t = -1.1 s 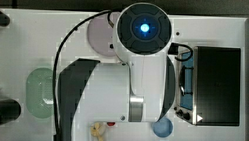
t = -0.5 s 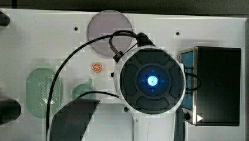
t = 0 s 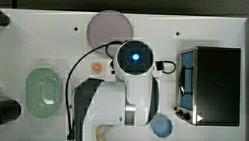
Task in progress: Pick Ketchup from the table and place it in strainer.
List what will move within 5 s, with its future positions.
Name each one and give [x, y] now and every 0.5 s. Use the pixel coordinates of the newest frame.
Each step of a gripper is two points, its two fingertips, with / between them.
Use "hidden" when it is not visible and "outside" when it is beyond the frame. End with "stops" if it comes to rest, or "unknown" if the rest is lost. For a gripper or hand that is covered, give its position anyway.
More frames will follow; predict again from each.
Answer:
red ketchup bottle: hidden hidden hidden [123, 77] [121, 74] [122, 72] [124, 71] [98, 59] [55, 83] [46, 84] hidden
gripper: [138, 83]/[120, 69] [136, 89]/[118, 86] [135, 84]/[117, 85] [134, 86]/[118, 89] [129, 84]/[116, 87] [129, 83]/[118, 85] [132, 85]/[120, 87] [102, 71]/[86, 73] [58, 94]/[42, 96] [39, 102]/[24, 102] [49, 102]/[32, 101]

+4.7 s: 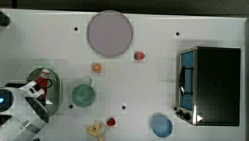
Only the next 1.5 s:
gripper: [42, 102]/[27, 102] [53, 101]/[35, 99] [49, 96]/[28, 87] [77, 88]/[55, 72]

